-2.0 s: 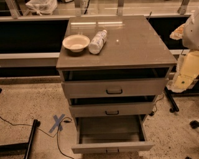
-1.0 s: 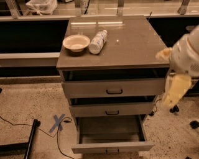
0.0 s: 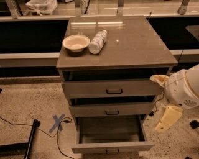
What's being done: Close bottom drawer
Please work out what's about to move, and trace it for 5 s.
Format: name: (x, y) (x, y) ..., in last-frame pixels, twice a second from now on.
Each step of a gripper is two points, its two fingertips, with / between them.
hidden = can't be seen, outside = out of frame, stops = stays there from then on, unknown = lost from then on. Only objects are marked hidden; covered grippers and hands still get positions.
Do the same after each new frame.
white gripper with yellow fingers: (150, 79)/(155, 131) (146, 98)/(151, 145) (141, 118)/(149, 158) (138, 119)/(144, 158) (132, 127)/(141, 158) (131, 126)/(141, 158) (132, 126)/(144, 158) (135, 128)/(150, 158) (132, 129)/(148, 158) (130, 132)/(144, 158) (127, 135)/(138, 158)

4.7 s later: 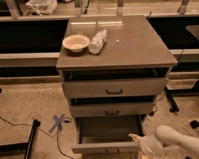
gray bottom drawer with black handle: (112, 134) (112, 134) (112, 134) (112, 134) (112, 134) (112, 134) (112, 132) (111, 130) (111, 129) stops
white gripper with yellow fingers: (128, 134)/(142, 158) (126, 136)/(136, 158) (122, 135)/(132, 158) (119, 135)/(127, 158) (118, 137)/(121, 157) (116, 136)/(118, 152) (116, 132)/(118, 148) (116, 129)/(118, 145) (118, 129)/(119, 146) (120, 130)/(121, 147) (121, 136)/(122, 153)

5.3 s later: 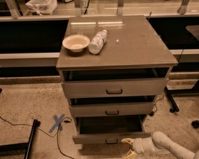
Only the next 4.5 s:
gray bottom drawer with black handle: (111, 127) (111, 127) (111, 127) (111, 127) (111, 127) (111, 127) (110, 126) (110, 123) (110, 120) (110, 119)
white gripper with yellow fingers: (121, 141)/(123, 158) (120, 146)/(122, 158) (120, 150)/(121, 157) (120, 152)/(120, 153) (120, 150)/(120, 152) (122, 147)/(122, 149) (123, 143)/(123, 145) (121, 139)/(121, 140) (118, 134)/(118, 135) (118, 131)/(118, 133)

